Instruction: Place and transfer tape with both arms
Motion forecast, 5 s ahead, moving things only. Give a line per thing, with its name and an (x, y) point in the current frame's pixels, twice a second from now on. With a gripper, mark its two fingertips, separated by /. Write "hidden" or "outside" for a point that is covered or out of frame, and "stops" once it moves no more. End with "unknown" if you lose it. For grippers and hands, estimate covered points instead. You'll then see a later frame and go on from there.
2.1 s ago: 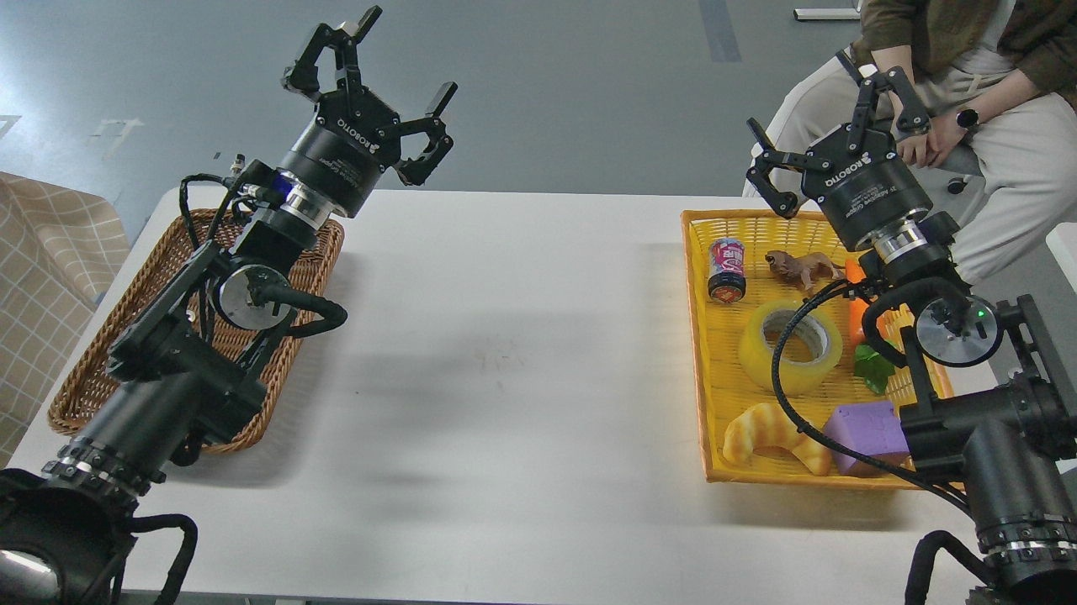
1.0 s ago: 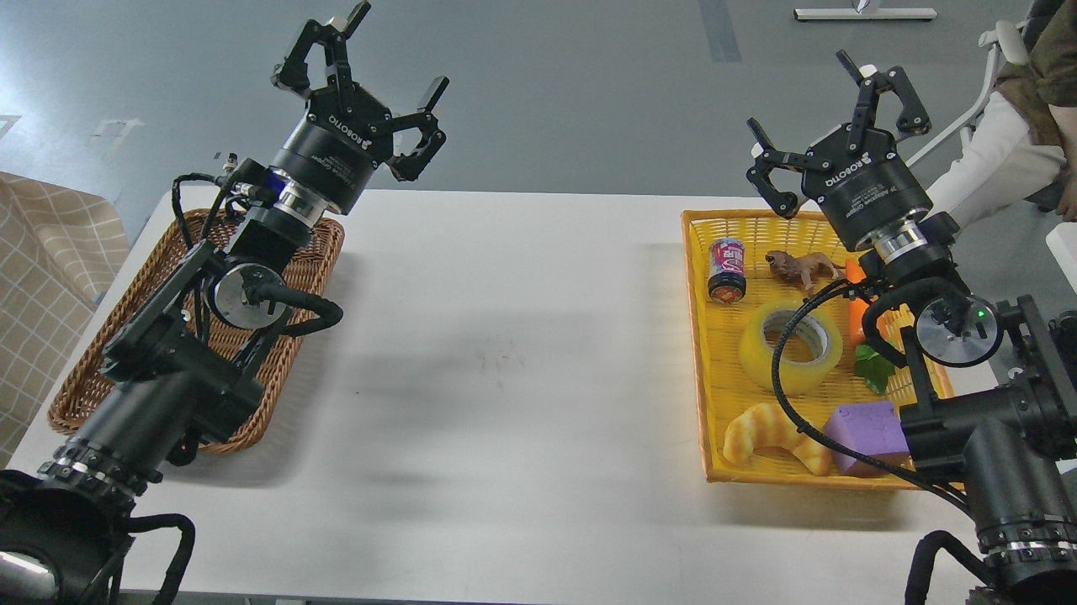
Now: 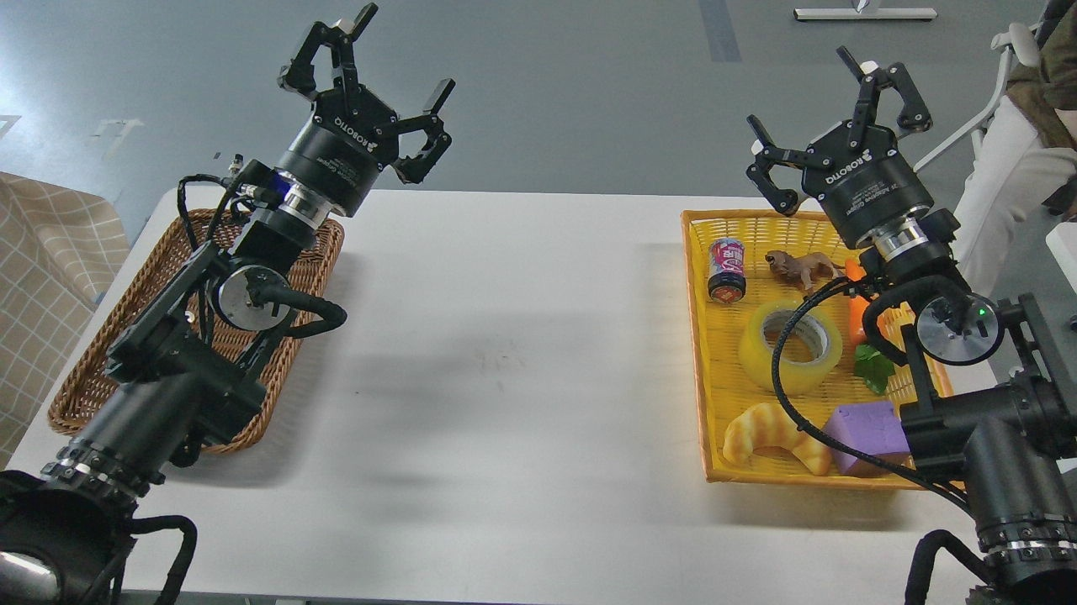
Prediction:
robot's right gripper: (839, 53)/(757, 114) (840, 50)/(757, 112) (840, 44)/(756, 107) (877, 26)/(791, 96) (919, 27)/(849, 113) (874, 84)/(867, 157) (864, 152)/(915, 184) (841, 214)/(903, 234) (822, 257)/(893, 256) (799, 303)/(868, 295) (795, 325)/(860, 315)

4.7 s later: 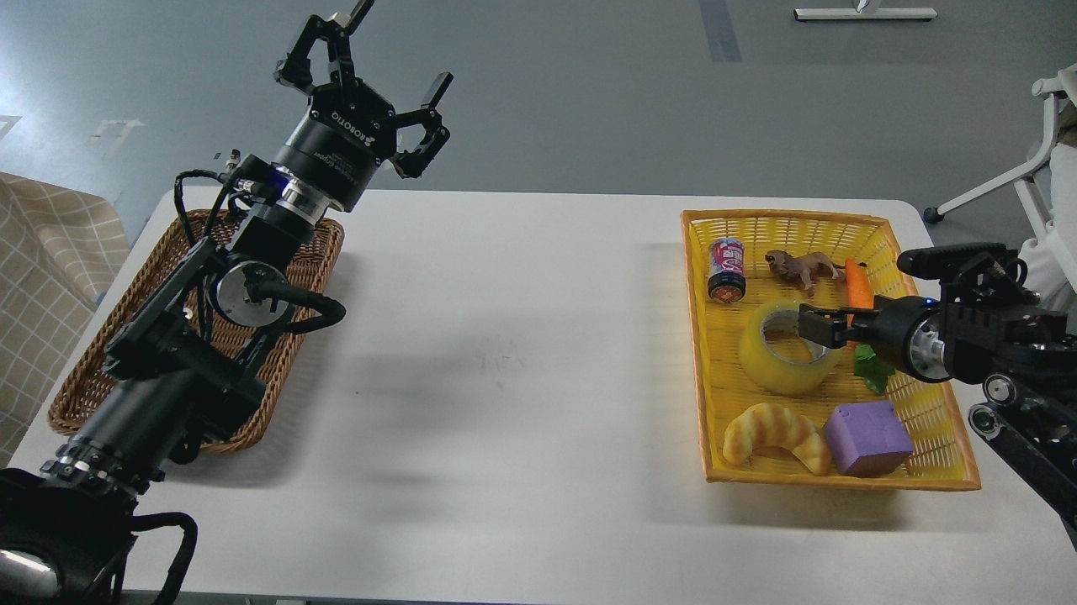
yellow tape roll: (791, 346) (790, 347) (789, 348) (786, 339) (777, 282) (715, 247) (618, 246) (539, 258) (545, 289) (515, 324) (507, 349)
robot's right gripper: (802, 310)/(869, 303) (793, 328)/(853, 319) (796, 327)/(840, 322) (810, 324)/(820, 323) (807, 280)/(807, 280) (798, 164)/(798, 164) (661, 166)/(661, 166) (558, 238)/(558, 238) (575, 268)/(575, 268) (534, 289)/(534, 289) (529, 325)/(529, 325)

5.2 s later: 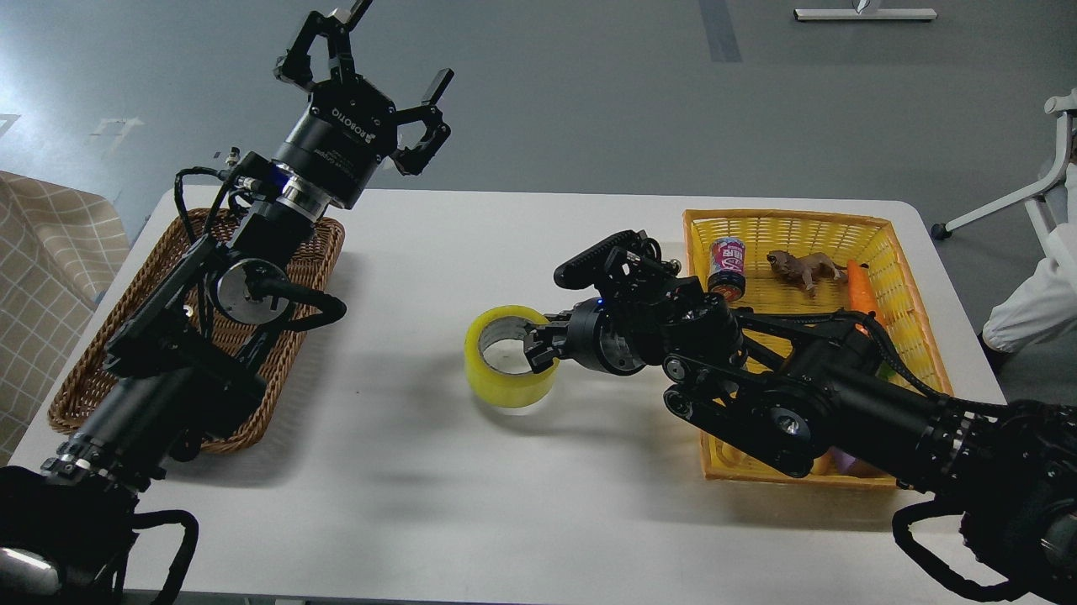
yellow tape roll: (512, 356) (520, 376) (525, 386) stops
robot's left gripper: outside/(440, 68) (367, 1)/(440, 69) (367, 1)/(441, 69) outside/(441, 67) (370, 4)/(443, 72) (378, 11)/(449, 79) (378, 6)/(448, 77) (361, 4)/(432, 74) (366, 18)/(433, 88) outside/(435, 72) outside/(439, 60)
robot's right gripper: (536, 328)/(536, 328) (544, 350)/(544, 350) (539, 363)/(558, 352) (518, 372)/(573, 340) (526, 316)/(586, 288) (603, 144)/(643, 184) outside/(678, 92) outside/(715, 89) (843, 17)/(755, 95) (837, 34)/(751, 109) (837, 37)/(751, 112)

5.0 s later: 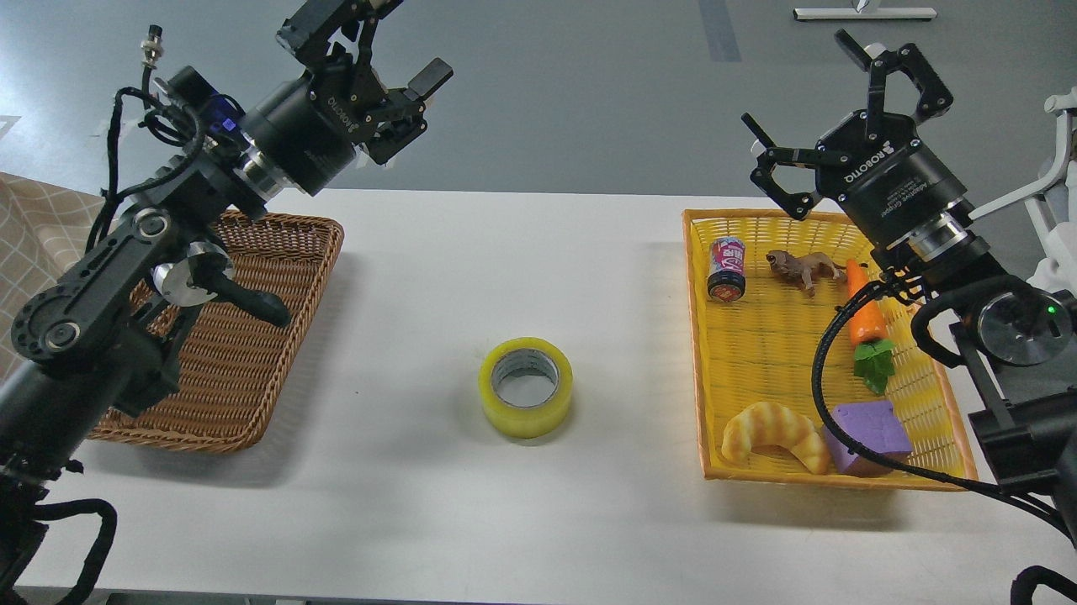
robot's left gripper: outside/(439, 59) (449, 61)/(430, 95) (498, 236)/(452, 209) (499, 266)/(449, 230) (502, 304)/(451, 266) (518, 319)/(468, 282) (532, 348)/(483, 311) (536, 361)/(487, 326) (527, 360)/(480, 329) (524, 357)/(490, 334) (521, 360)/(498, 345)
robot's right gripper: (837, 37)/(751, 112) (836, 45)/(751, 119) (835, 62)/(752, 133) (853, 152)/(780, 208) (861, 174)/(788, 227) (864, 160)/(790, 213) (866, 161)/(791, 214) stops

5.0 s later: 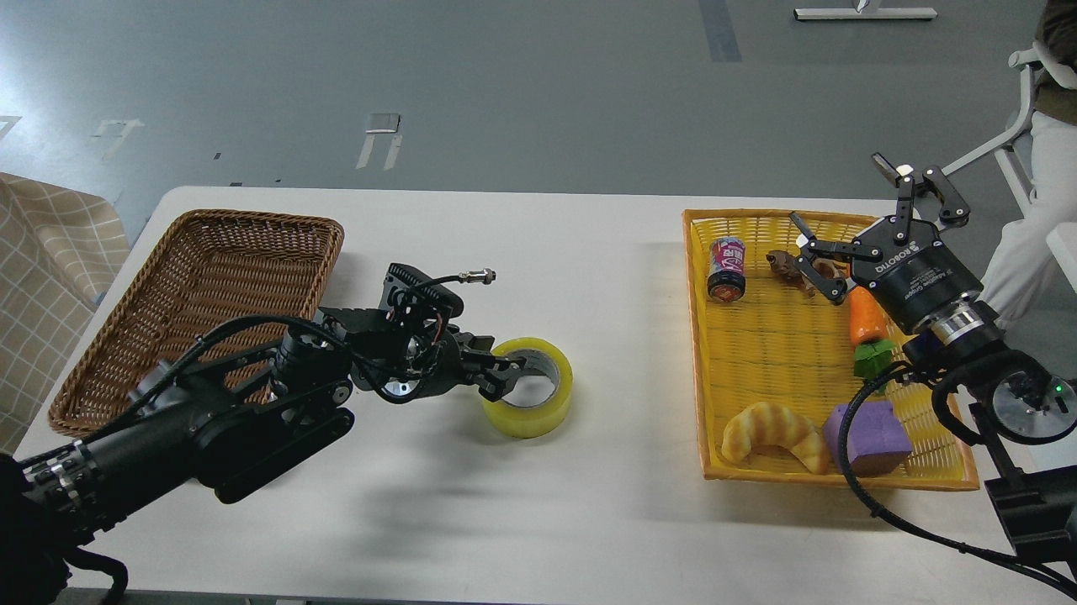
yellow tape roll: (525, 388) (530, 380) (463, 302) (368, 212) (292, 236) (252, 281) (212, 326) (204, 338) stops
robot's left gripper: (521, 360)/(499, 345) (511, 350)/(511, 350) (497, 241)/(497, 241) (350, 182)/(350, 182) (217, 205)/(217, 205) (174, 268)/(174, 268) (170, 311)/(170, 311) (199, 321)/(140, 313) (250, 234)/(191, 233) (422, 78)/(398, 130) (449, 1)/(483, 90)
robot's right gripper: (873, 159)/(798, 212) (874, 160)/(798, 212) (874, 154)/(798, 206) (874, 149)/(797, 201) (860, 157)/(785, 208) (855, 158)/(780, 208) (856, 158)/(781, 208) (858, 157)/(782, 208) (858, 152)/(783, 203) (848, 77)/(770, 140) (824, 51)/(746, 119)

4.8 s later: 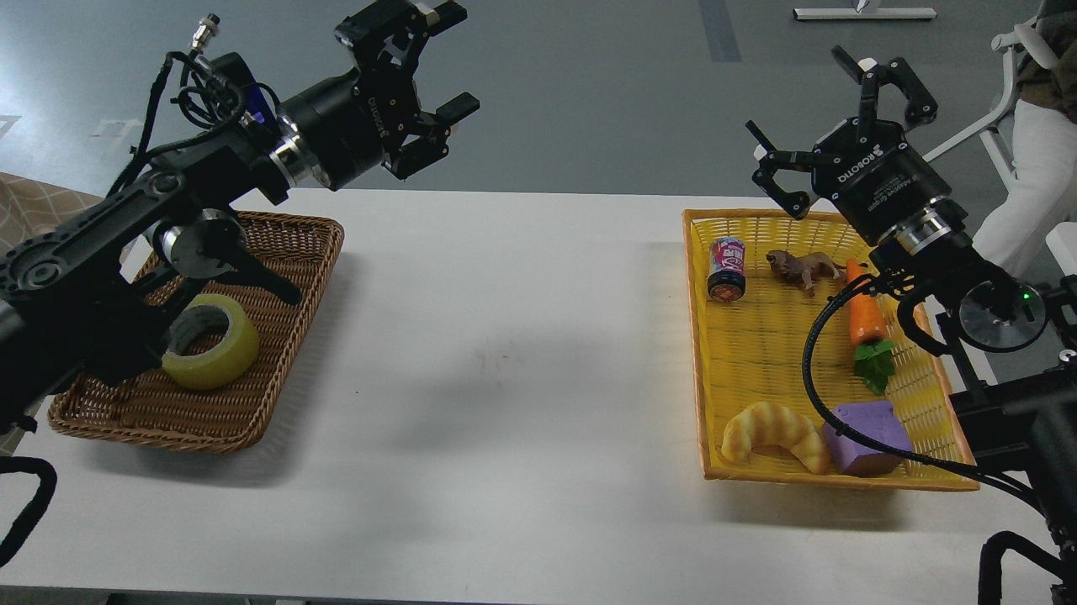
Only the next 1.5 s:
robot's left gripper: outside/(474, 84) (417, 45)/(460, 123) (399, 60)/(445, 134) unknown
robot's right gripper: (833, 52)/(754, 119) (759, 66)/(691, 136) (699, 54)/(636, 126) unknown

